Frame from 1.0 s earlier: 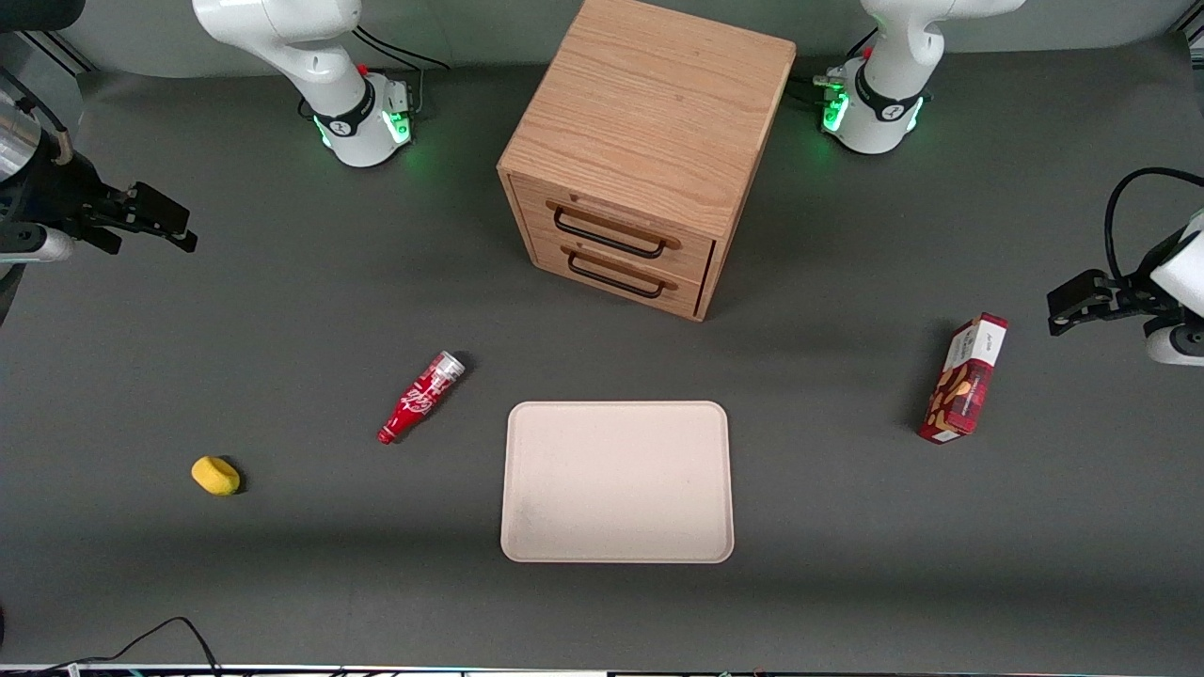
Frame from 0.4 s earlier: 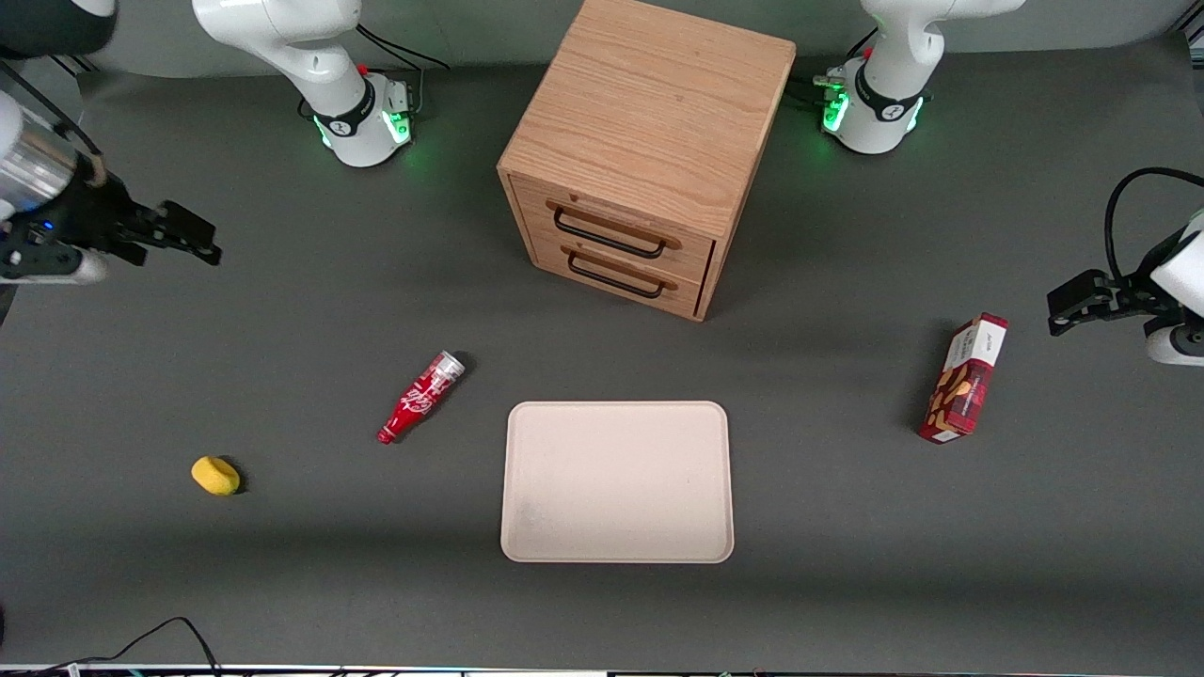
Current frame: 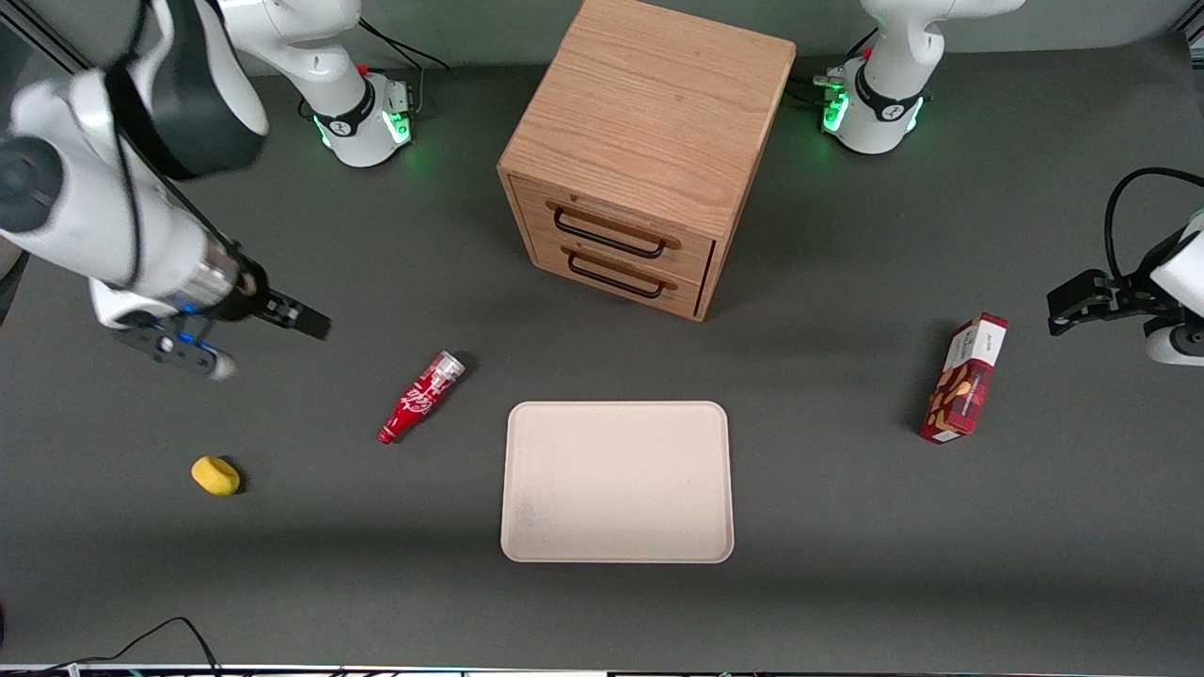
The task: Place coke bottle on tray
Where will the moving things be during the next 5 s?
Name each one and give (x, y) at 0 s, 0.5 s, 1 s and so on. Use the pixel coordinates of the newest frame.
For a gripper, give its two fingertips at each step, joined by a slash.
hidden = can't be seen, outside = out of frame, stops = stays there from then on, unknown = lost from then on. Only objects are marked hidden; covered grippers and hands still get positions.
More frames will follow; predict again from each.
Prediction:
red coke bottle: (421, 395) (421, 395) (421, 395) (421, 395) (418, 405) (392, 442) (463, 471) (517, 480) (532, 469) stops
gripper: (271, 311)/(327, 334) (364, 356)/(402, 389) (407, 373)/(438, 406) (419, 376)/(447, 406) (421, 389)/(440, 406) (390, 421)/(416, 439) (453, 453)/(486, 453) (506, 466)/(535, 465) (520, 457)/(549, 455) (515, 459)/(555, 457) (508, 464)/(558, 462)

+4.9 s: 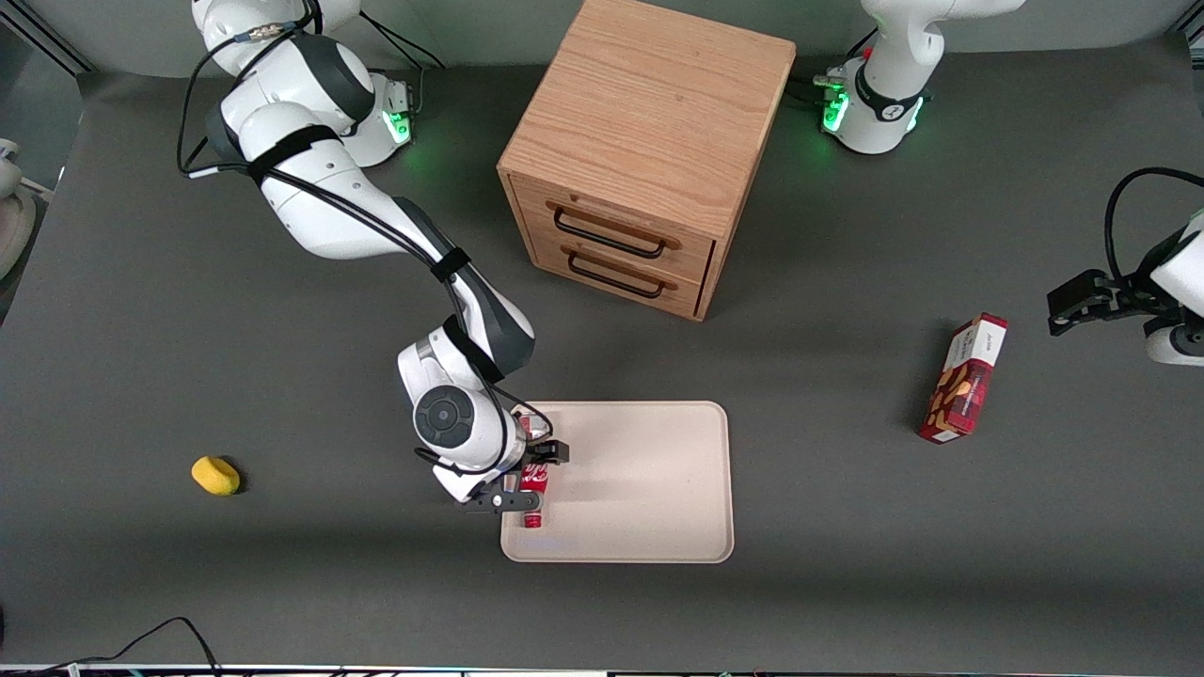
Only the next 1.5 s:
gripper: (508, 462)/(558, 461) (496, 470)/(548, 468) (384, 444)/(442, 447) (246, 361)/(308, 363)

